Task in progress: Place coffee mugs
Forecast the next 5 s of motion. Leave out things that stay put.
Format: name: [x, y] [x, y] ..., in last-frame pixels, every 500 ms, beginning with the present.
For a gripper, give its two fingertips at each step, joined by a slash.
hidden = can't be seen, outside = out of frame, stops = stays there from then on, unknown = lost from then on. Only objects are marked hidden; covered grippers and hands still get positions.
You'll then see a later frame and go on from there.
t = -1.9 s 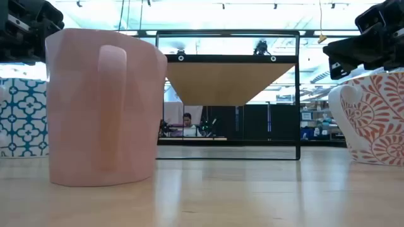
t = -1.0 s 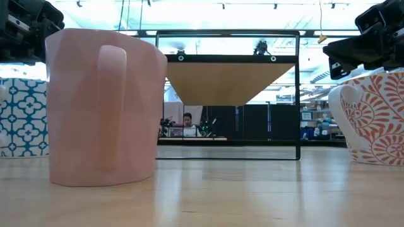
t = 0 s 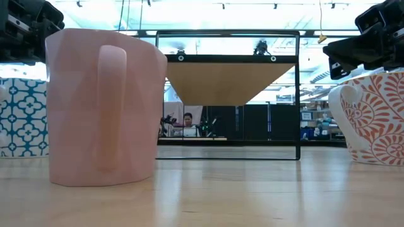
blue and white patterned mug: [25, 118] [25, 118] [25, 118] [25, 118] [25, 118] [25, 118] [25, 118] [25, 118] [25, 118] [25, 118] [41, 98]
robot's left gripper: [98, 46]/[95, 43] [98, 45]/[95, 43] [97, 19]/[93, 16] outside [100, 6]/[98, 1] [92, 39]/[91, 23] [38, 69]/[42, 59] [42, 83]/[47, 76] [37, 95]/[39, 91] [41, 103]/[41, 101] [51, 90]/[51, 89]

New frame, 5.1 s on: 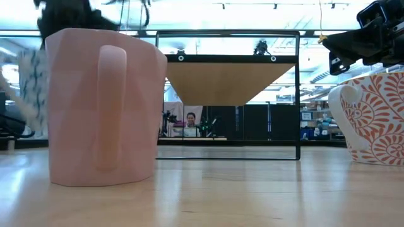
blue and white patterned mug: [45, 93] [125, 19] [165, 36] [174, 60] hidden hidden hidden hidden hidden hidden hidden
robot's left gripper: [59, 76]/[59, 75] [119, 4]/[119, 2] [167, 31]/[167, 30] [170, 61]/[171, 61] [181, 64]/[181, 63] [184, 70]/[185, 70] [185, 70]/[186, 69] [186, 70]/[187, 69] [188, 69]/[188, 69] [192, 68]/[195, 66] [193, 67]/[196, 65]

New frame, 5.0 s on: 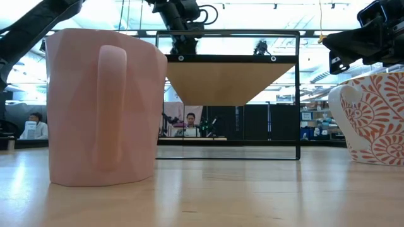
robot's left gripper: [193, 67]/[196, 65] [173, 45]/[175, 42] [150, 34]/[152, 29] [88, 64]/[90, 61] [70, 95]/[77, 95] [84, 99]/[92, 100] [93, 101]/[101, 102] [87, 117]/[96, 118] [88, 120]/[92, 120] [94, 116]/[96, 116] [120, 78]/[121, 77]

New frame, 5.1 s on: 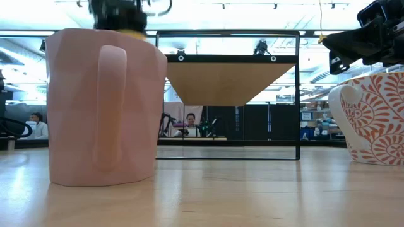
yellow faceted mug: [122, 62] [150, 23] [180, 0] [203, 2] [203, 9] [200, 19] [196, 30] [198, 30] stops
robot's left gripper: [125, 65]/[125, 63] [144, 5]/[144, 3] outside outside [203, 4]/[203, 2] [203, 27]/[202, 25] [203, 37]/[202, 36] [203, 38]/[202, 35] [205, 39]/[202, 33] [205, 36]/[202, 28] [193, 2]/outside

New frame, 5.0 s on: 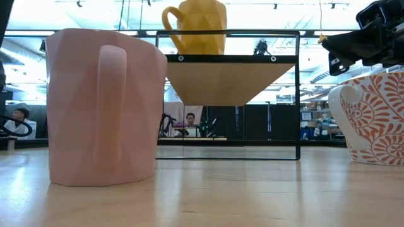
pink faceted mug: [105, 107] [105, 107] [105, 107] [105, 107] [105, 107] [105, 107] [105, 107] [105, 107] [102, 106] [89, 106] [74, 93]
robot's left gripper: [193, 2]/outside outside [138, 1]/outside [133, 14]/[134, 10] [124, 36]/[126, 29] [98, 57]/[105, 48] [104, 30]/[115, 9] [124, 60]/[129, 40] [123, 79]/[124, 63] [110, 109]/[109, 98] [101, 105]/[100, 102]

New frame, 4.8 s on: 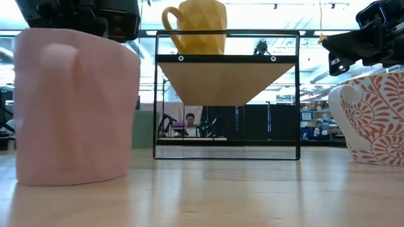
pink faceted mug: [75, 107] [71, 73] hidden hidden hidden hidden hidden hidden [254, 0] [254, 18] [248, 35]
robot's left gripper: [106, 108]/[105, 101] [96, 89]/[95, 85] outside outside outside outside outside outside outside [237, 30]/[238, 28] [233, 47]/[235, 45]

